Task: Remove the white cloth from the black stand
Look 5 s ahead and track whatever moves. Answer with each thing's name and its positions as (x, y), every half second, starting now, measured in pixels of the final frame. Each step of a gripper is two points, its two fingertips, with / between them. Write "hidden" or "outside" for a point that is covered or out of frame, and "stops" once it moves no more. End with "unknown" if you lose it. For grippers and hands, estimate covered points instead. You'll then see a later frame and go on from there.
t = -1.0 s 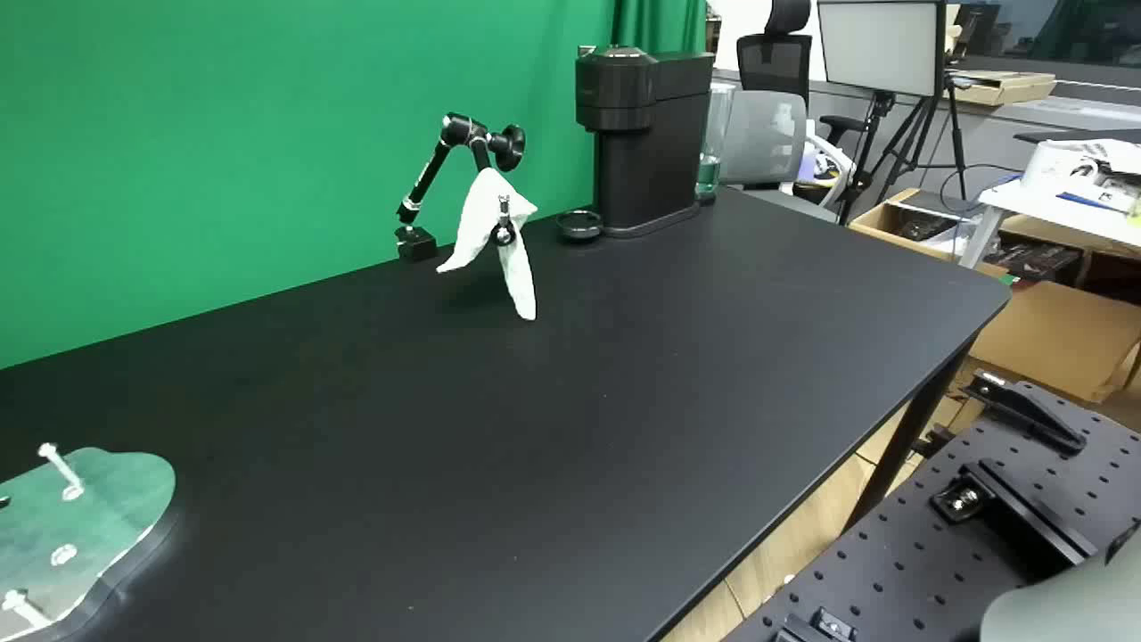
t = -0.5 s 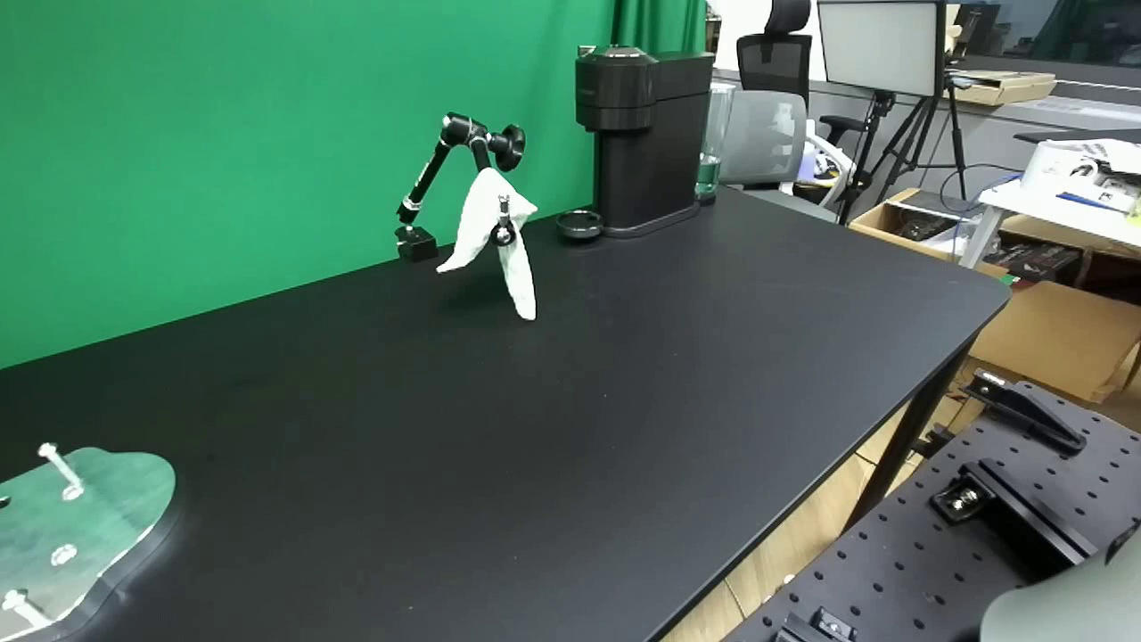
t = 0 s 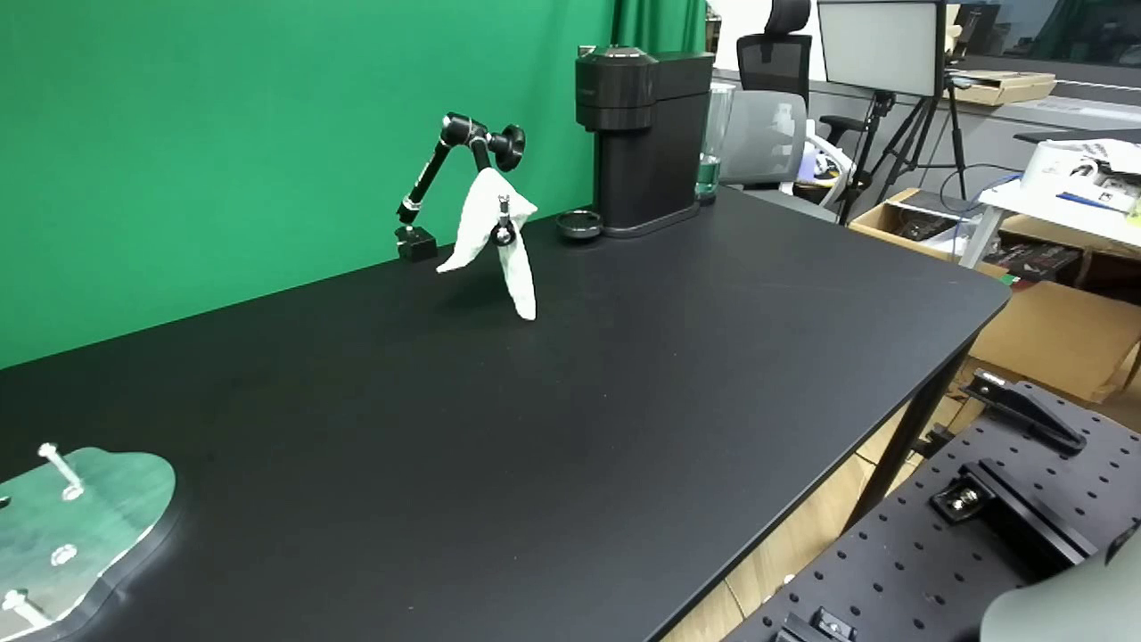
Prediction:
black two-finger gripper: outside outside outside (640, 63)/(711, 45) (598, 96)/(669, 80) (554, 128)/(625, 114) (501, 154)/(570, 142) (473, 175)/(538, 163) (481, 181)/(525, 173) (489, 187)/(513, 182) (496, 193)/(503, 191)

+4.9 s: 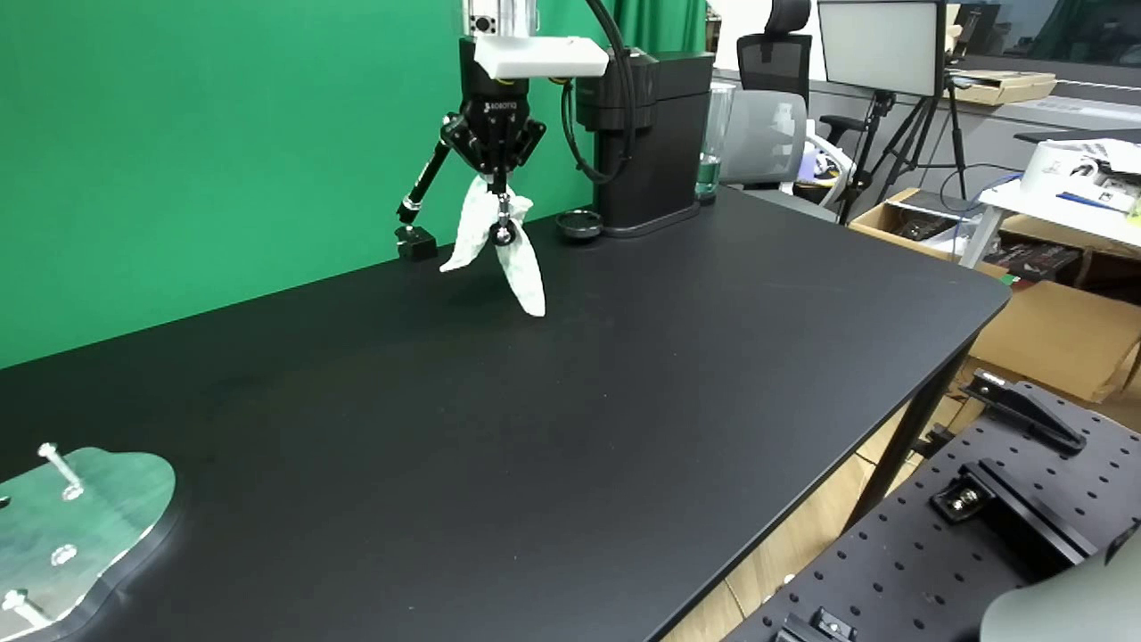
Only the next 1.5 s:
white cloth: (499, 237) (506, 235) (540, 245) (594, 285)
black two-finger gripper: (496, 193)/(503, 191) (505, 193)/(513, 191) (548, 201)/(555, 197) (588, 219)/(595, 214)

